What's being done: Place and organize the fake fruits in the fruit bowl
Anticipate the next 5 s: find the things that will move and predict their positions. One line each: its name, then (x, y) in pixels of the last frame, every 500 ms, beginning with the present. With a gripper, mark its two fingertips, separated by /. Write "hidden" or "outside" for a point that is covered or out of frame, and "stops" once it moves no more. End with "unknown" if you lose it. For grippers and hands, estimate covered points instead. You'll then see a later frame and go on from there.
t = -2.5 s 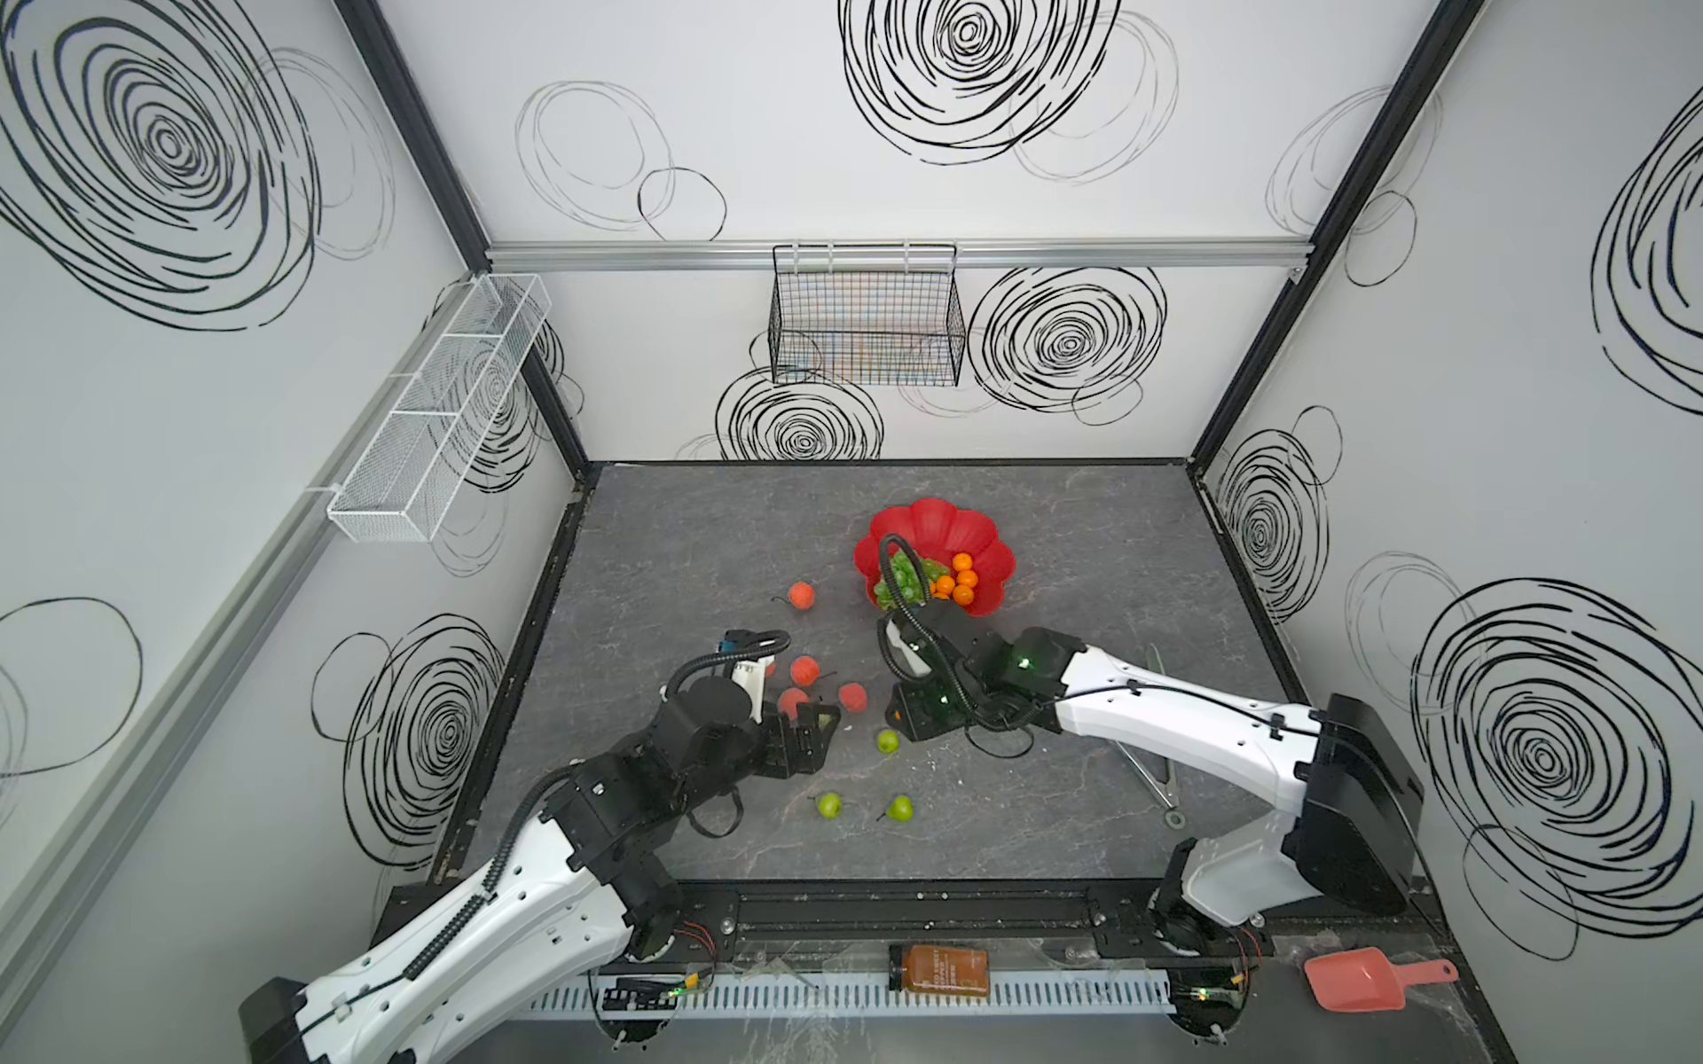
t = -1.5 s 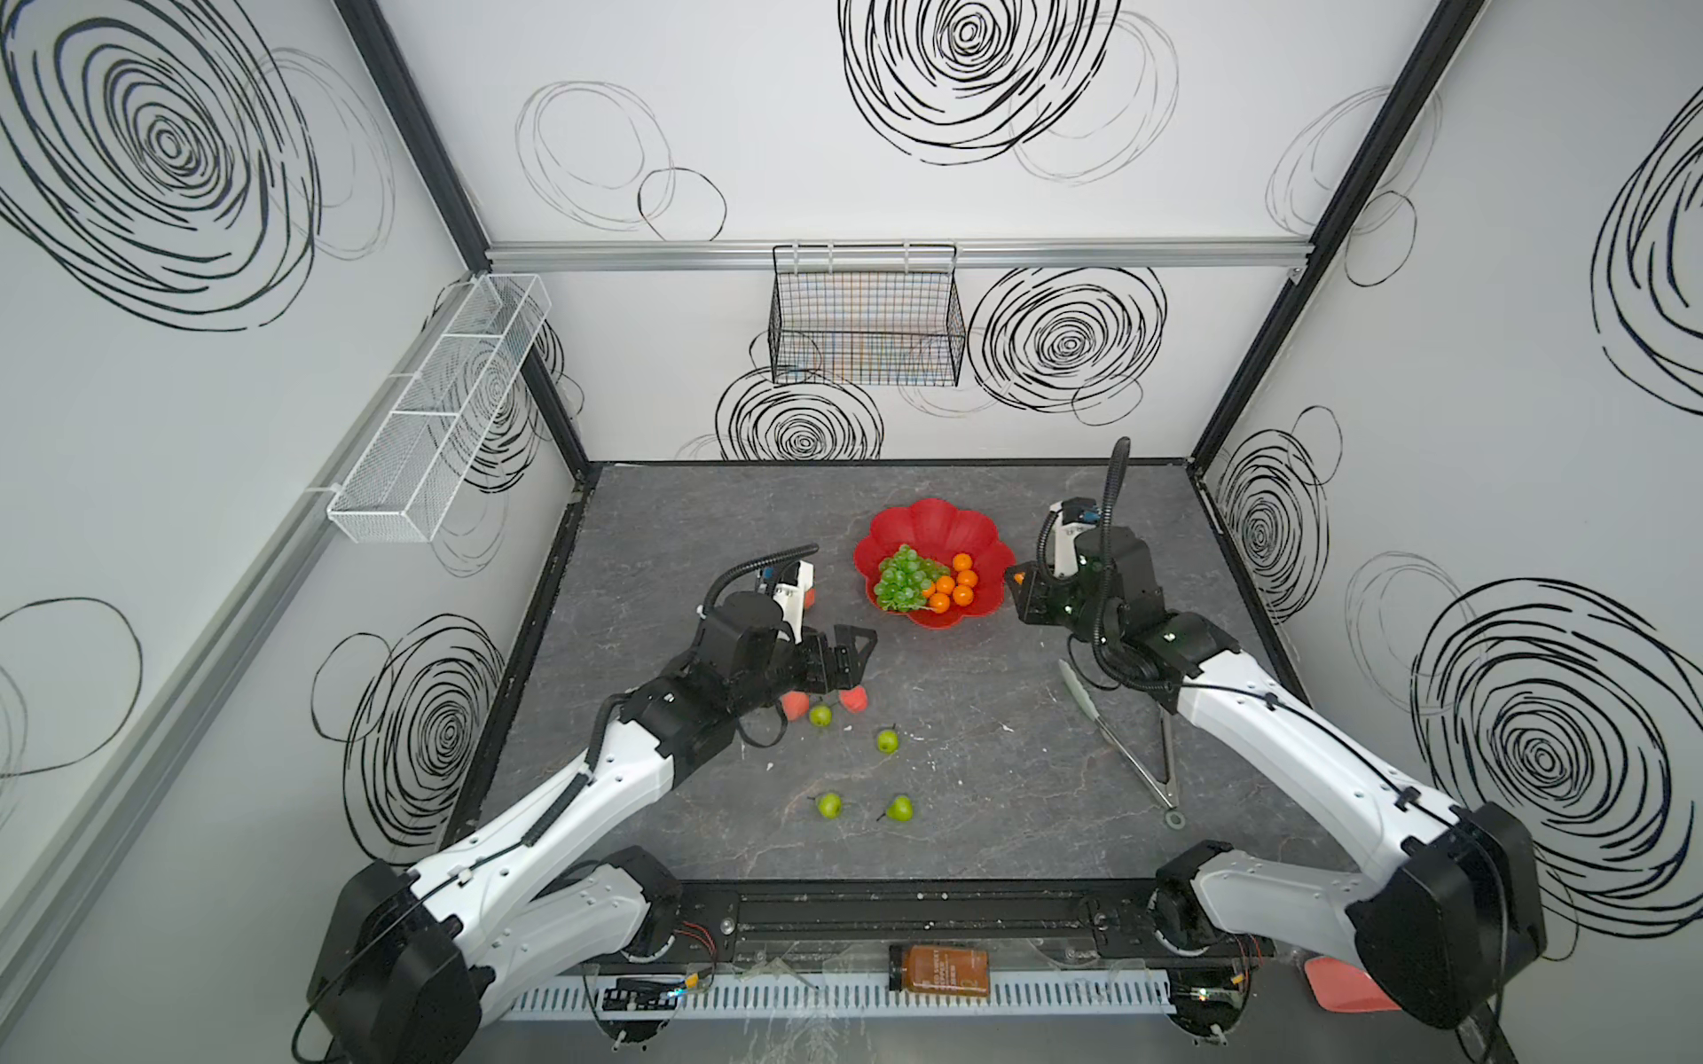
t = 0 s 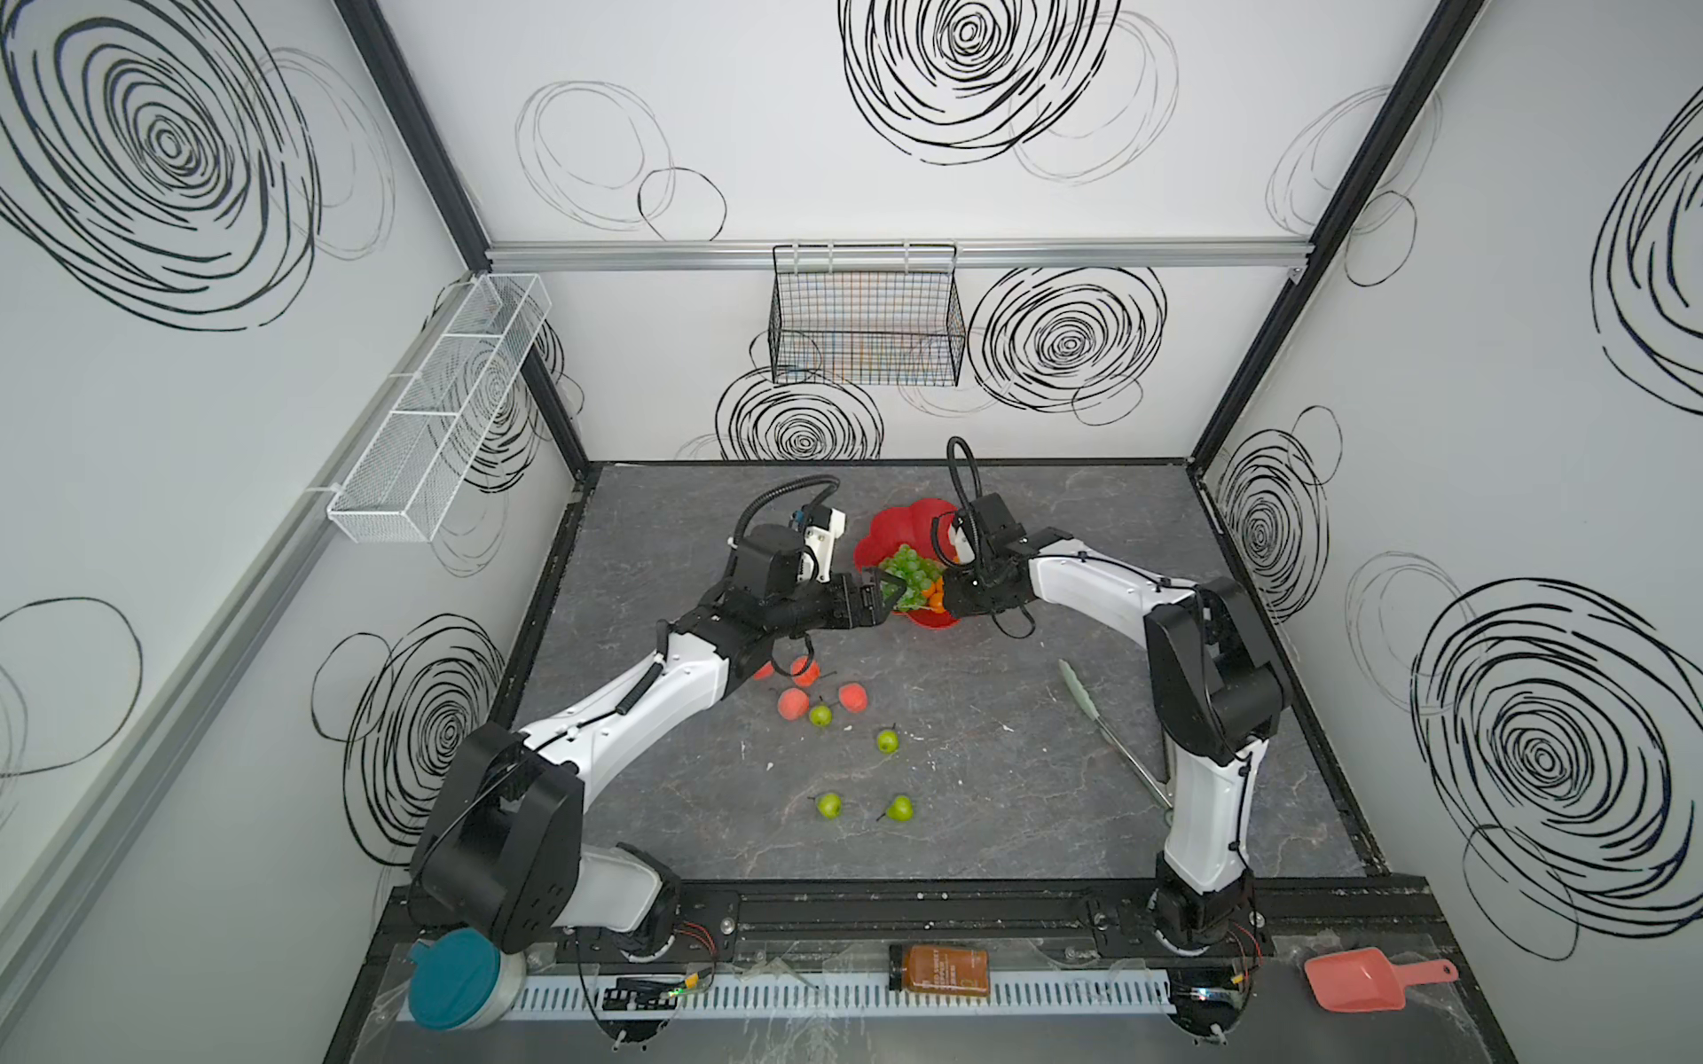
left gripper: (905, 583)/(884, 620) (897, 581)/(878, 619) (880, 600)/(861, 643) (851, 667)/(832, 712) (834, 703)/(817, 748) (820, 704)/(804, 749) (820, 702)/(804, 747) (821, 702)/(805, 747) (835, 699)/(819, 741) (892, 672)/(870, 715) (929, 652)/(905, 691)
right gripper: (942, 596)/(945, 572) (942, 595)/(945, 570) (939, 608)/(939, 579) (914, 678)/(900, 651) (893, 740)/(875, 714) (889, 757)/(868, 733) (889, 757)/(871, 734) (888, 752)/(875, 731) (894, 736)/(881, 715) (948, 654)/(938, 633) (971, 603)/(966, 580)

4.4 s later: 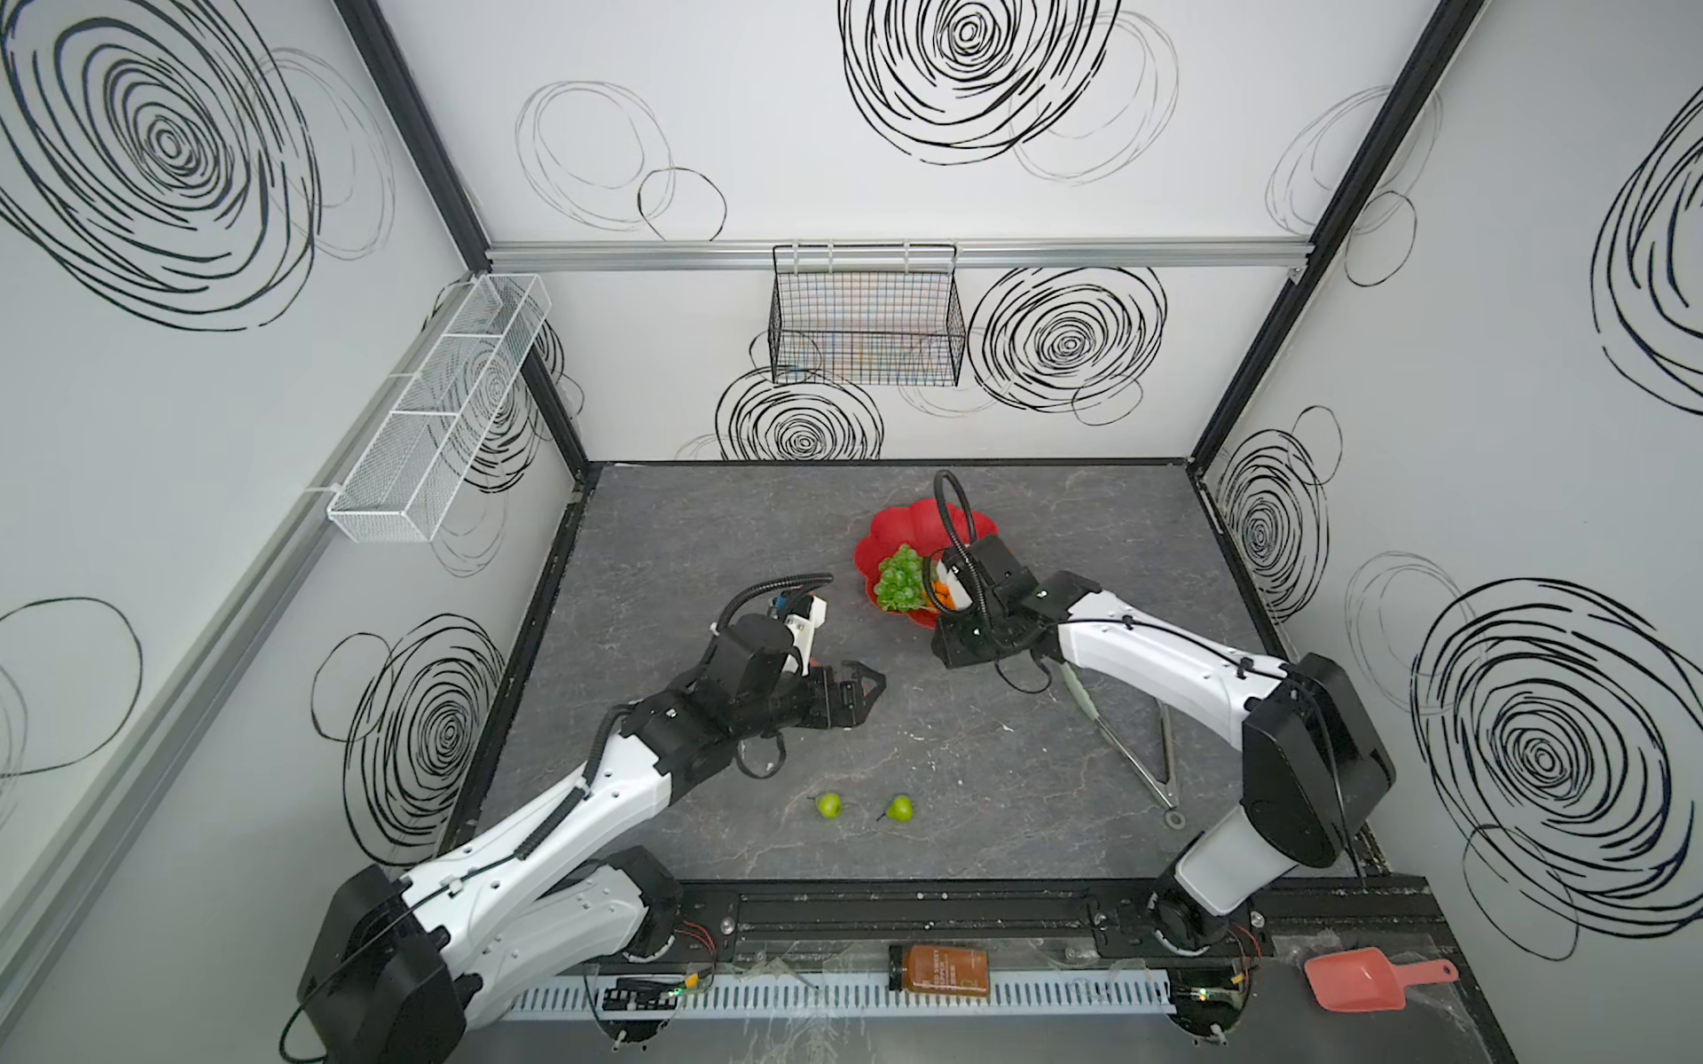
left gripper: (886, 676)/(865, 718) (929, 652)/(905, 692) (934, 652)/(910, 689) (933, 654)/(912, 692) (923, 646)/(899, 692) (855, 712)/(831, 760) (829, 753)/(807, 800) (832, 753)/(811, 798) stops
right gripper: (945, 662)/(934, 641) (971, 604)/(966, 580) (968, 601)/(963, 580) (966, 604)/(958, 577) (968, 601)/(958, 569) (915, 747)/(899, 717) (902, 813)/(881, 787) (902, 821)/(881, 794) stops

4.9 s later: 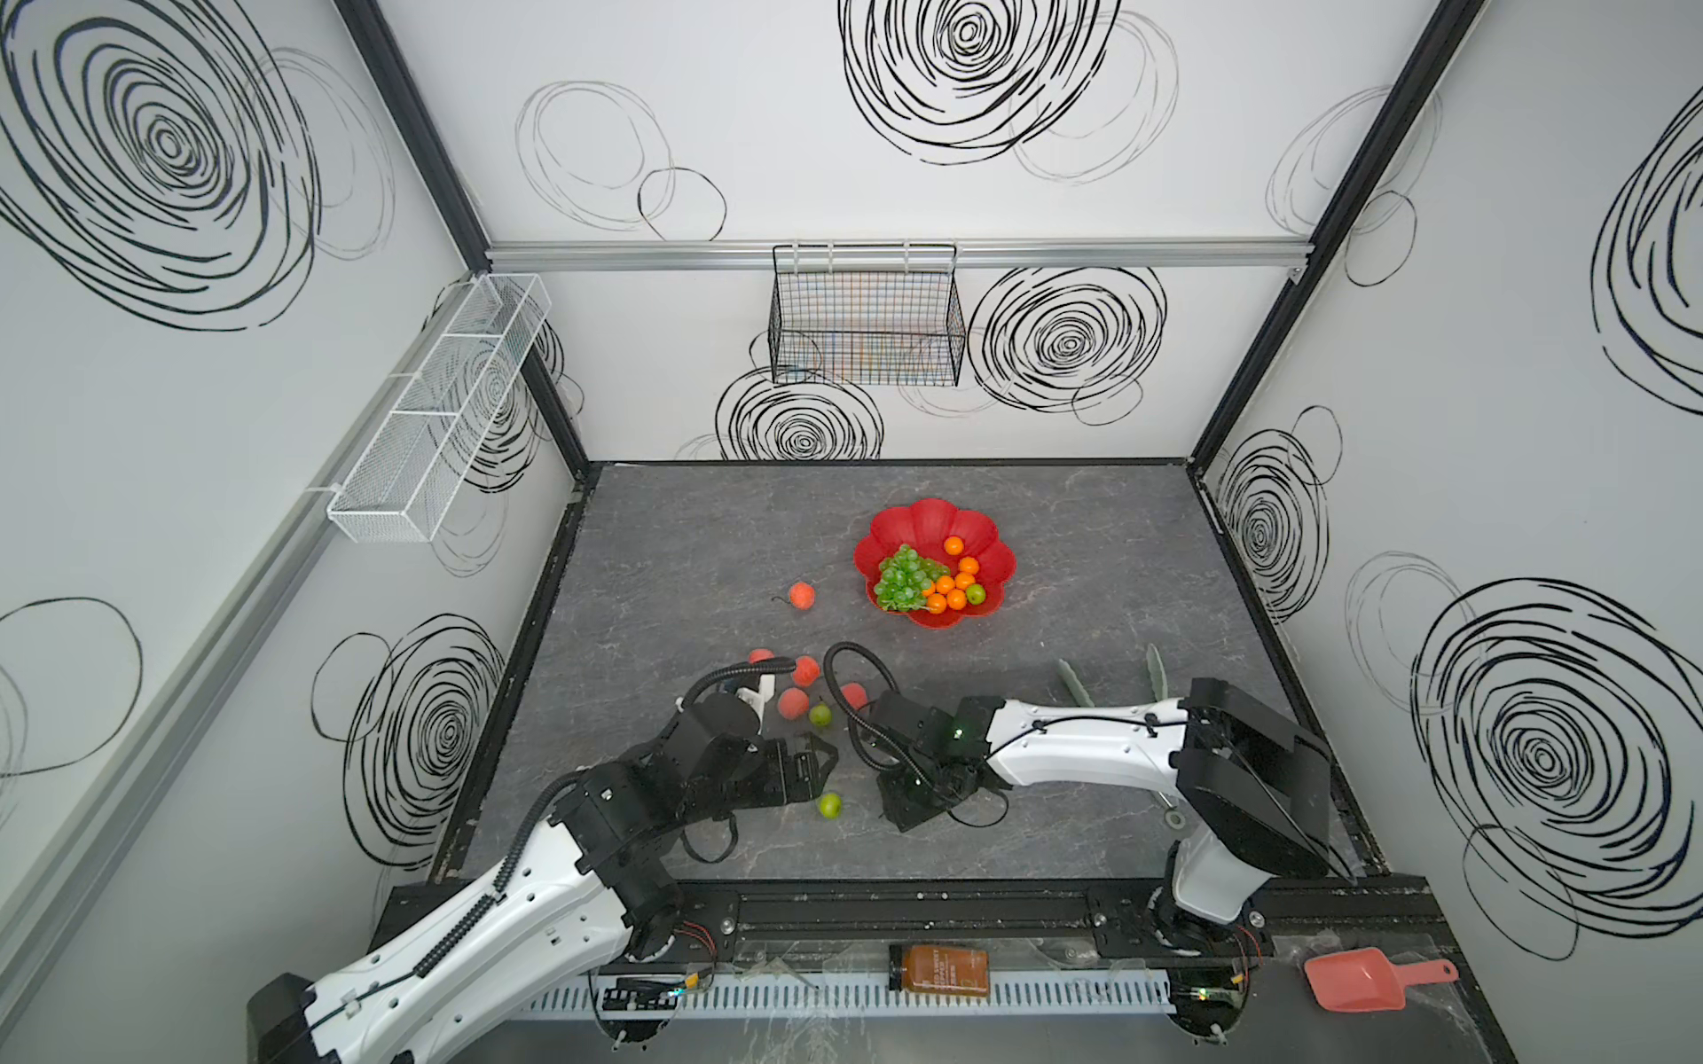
left gripper: (841, 750)/(820, 795) (843, 747)/(822, 793) (852, 728)/(833, 772) (860, 701)/(842, 743) (881, 651)/(863, 693) (901, 622)/(884, 661) (914, 612)/(897, 650) (919, 612)/(903, 650) (912, 613)/(895, 652) (889, 622)/(871, 668) (837, 672)/(818, 723)
right gripper: (902, 822)/(889, 801) (902, 822)/(889, 801) (933, 776)/(921, 755) (969, 728)/(958, 706) (992, 660)/(981, 639) (984, 609)/(975, 588) (981, 579)/(975, 558) (977, 574)/(972, 552) (981, 571)/(974, 547) (981, 574)/(973, 546) (945, 645)/(931, 616)

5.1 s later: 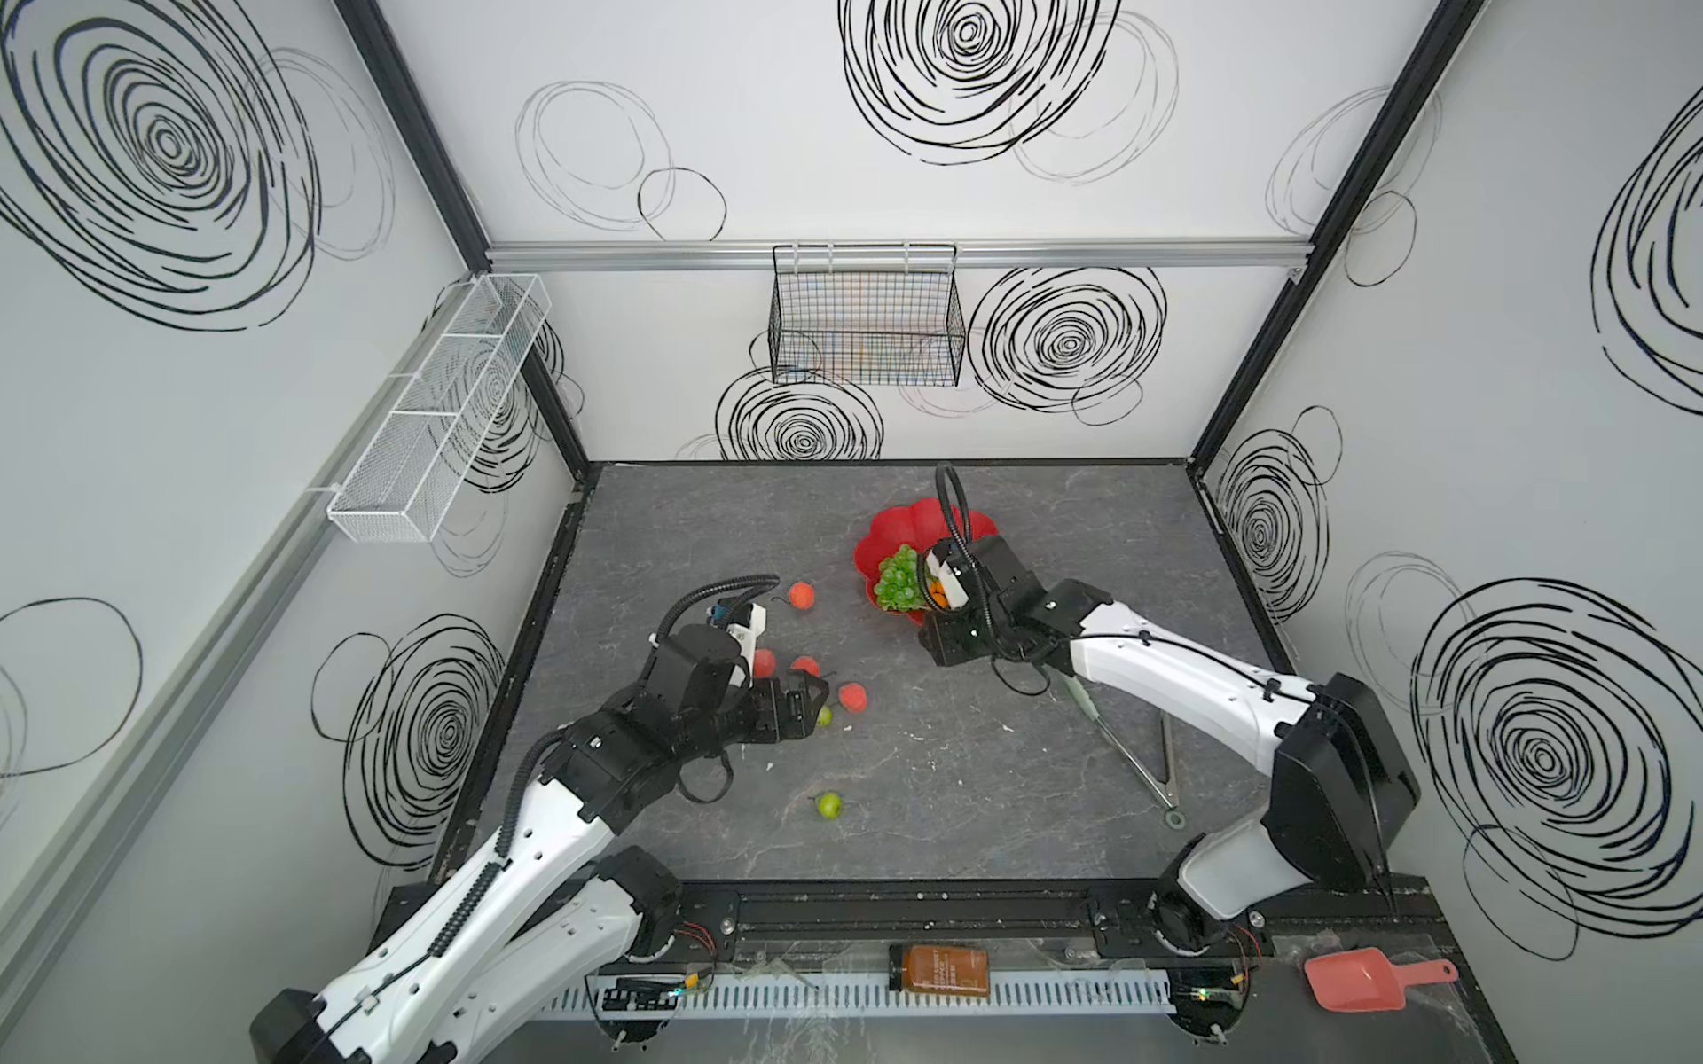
left gripper: (827, 684)/(809, 734) (801, 705)/(782, 755) (785, 726)/(766, 771) (785, 729)/(764, 771) (785, 726)/(766, 769) (785, 726)/(766, 769) (785, 726)/(766, 769) (785, 726)/(766, 769) (790, 705)/(772, 747) (833, 689)/(817, 734) (899, 630)/(884, 678)
right gripper: (937, 662)/(921, 633) (889, 755)/(865, 726) (849, 827)/(822, 798) (838, 825)/(812, 798) (835, 825)/(812, 798) (833, 820)/(816, 798) (833, 819)/(817, 798) (837, 817)/(821, 796) (854, 785)/(838, 763) (884, 742)/(870, 721) (947, 657)/(937, 636)

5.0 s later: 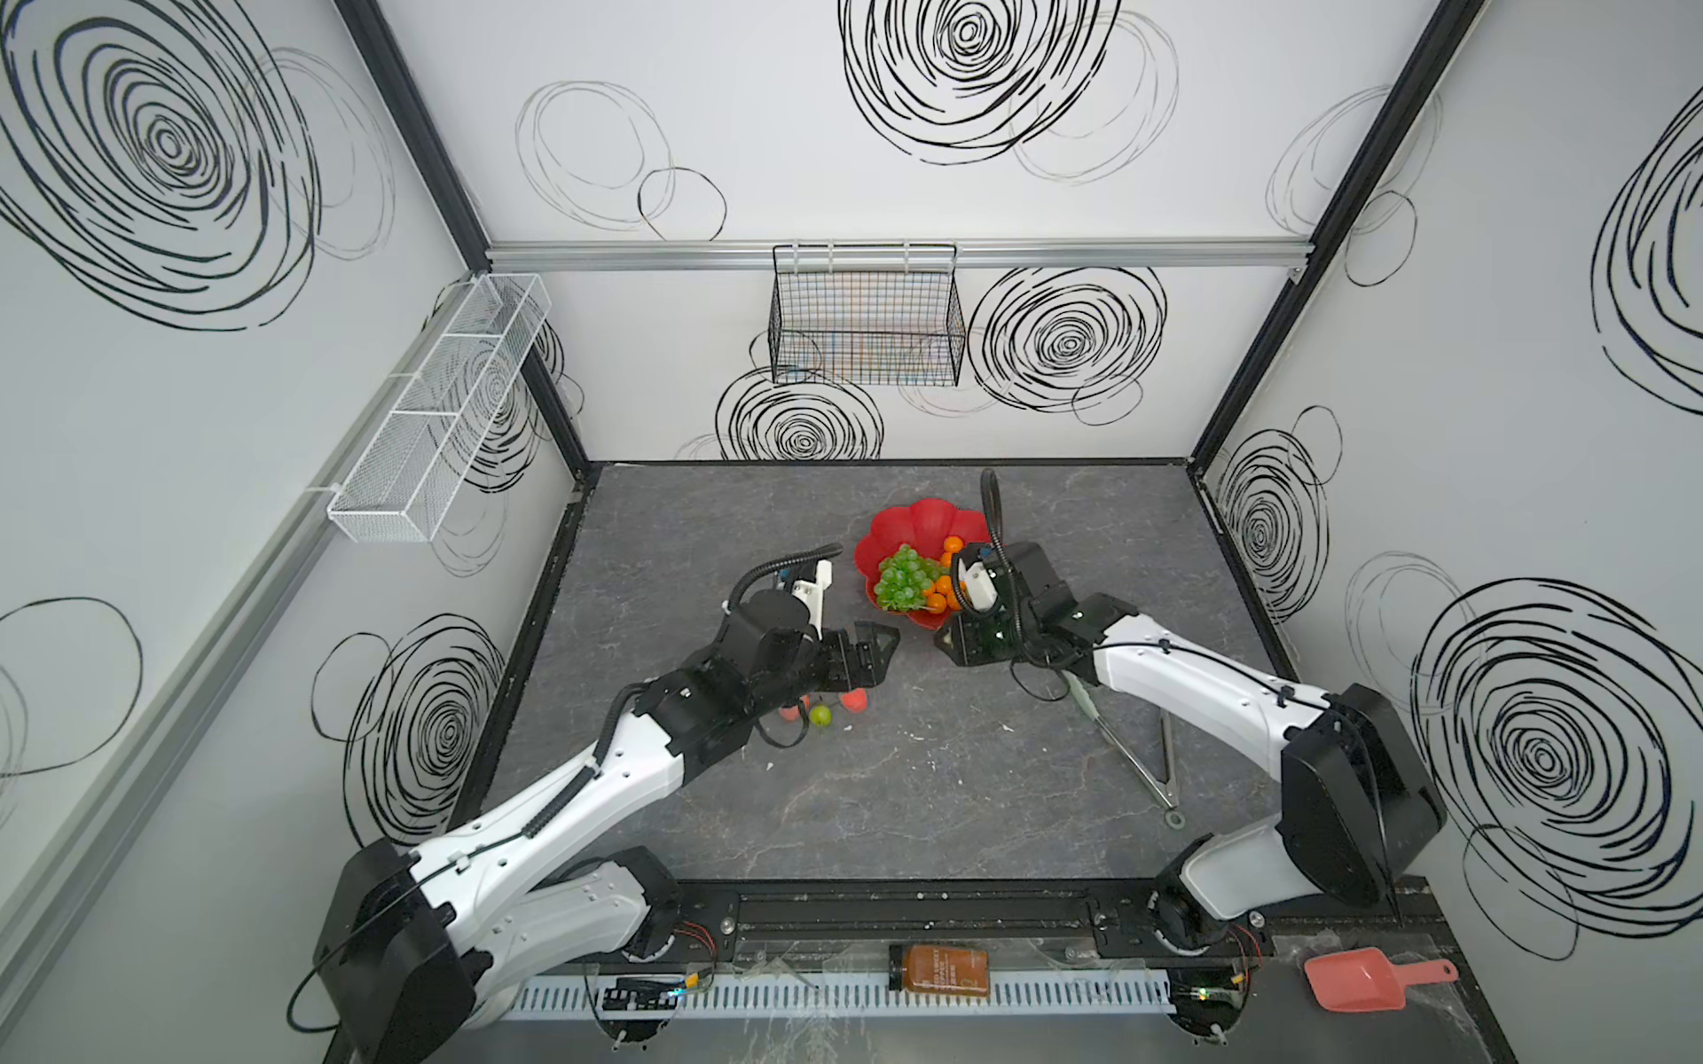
left gripper: (899, 630)/(884, 678) (950, 591)/(937, 630) (958, 564)/(942, 598) (958, 564)/(942, 598) (914, 574)/(899, 612) (871, 583)/(857, 625) (827, 593)/(814, 638) (776, 631)/(760, 673) (740, 649)/(726, 686) stops
right gripper: (947, 657)/(937, 636) (982, 591)/(974, 569) (979, 577)/(974, 556) (979, 580)/(971, 556) (960, 596)/(950, 570) (940, 612)/(929, 584) (921, 628)/(907, 598) (865, 694)/(845, 664) (833, 731)/(809, 702) stops

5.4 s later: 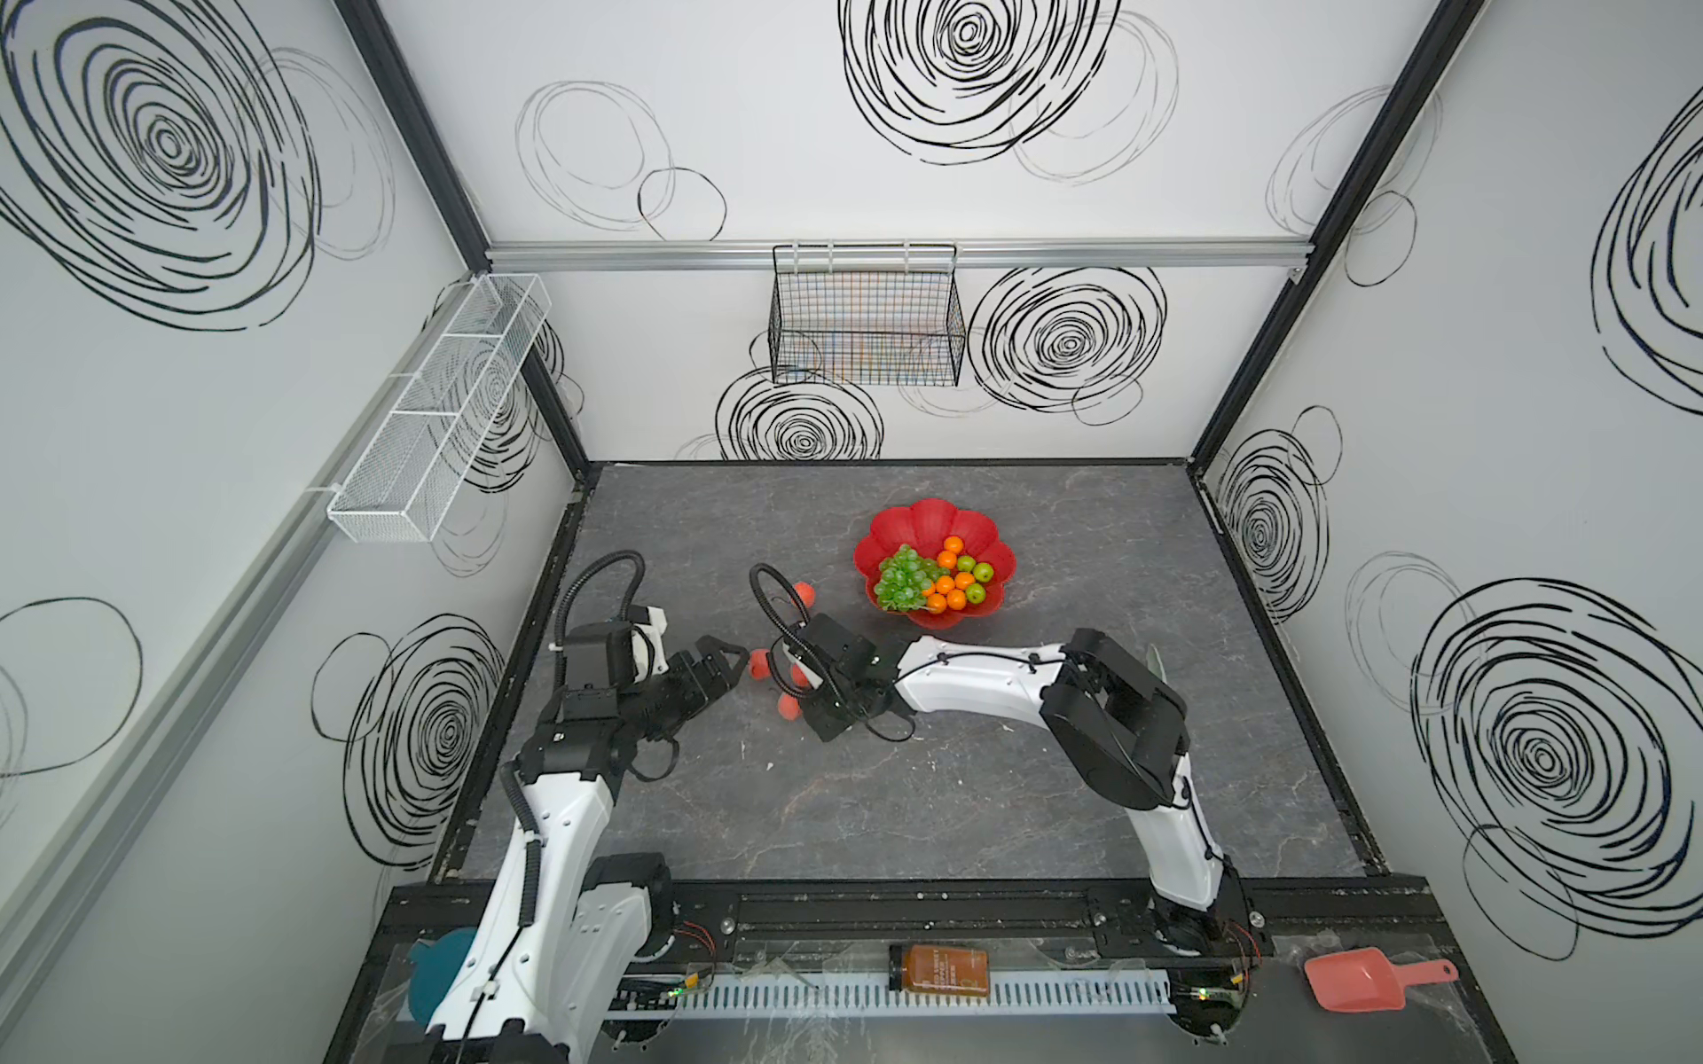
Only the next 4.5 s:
left gripper: (748, 649)/(735, 686) (753, 653)/(738, 688) (760, 654)/(745, 691) (764, 654)/(748, 692) (764, 654)/(748, 692) (764, 654)/(748, 692) (768, 654)/(752, 692) (790, 654)/(774, 694) (827, 654)/(809, 697) (878, 660)/(857, 705)
right gripper: (825, 737)/(804, 710) (834, 741)/(811, 714) (840, 741)/(816, 714) (841, 741)/(817, 714) (842, 747)/(820, 720) (843, 750)/(824, 726) (843, 747)/(827, 726) (843, 734)/(827, 713) (873, 705)/(860, 684) (939, 670)/(926, 649)

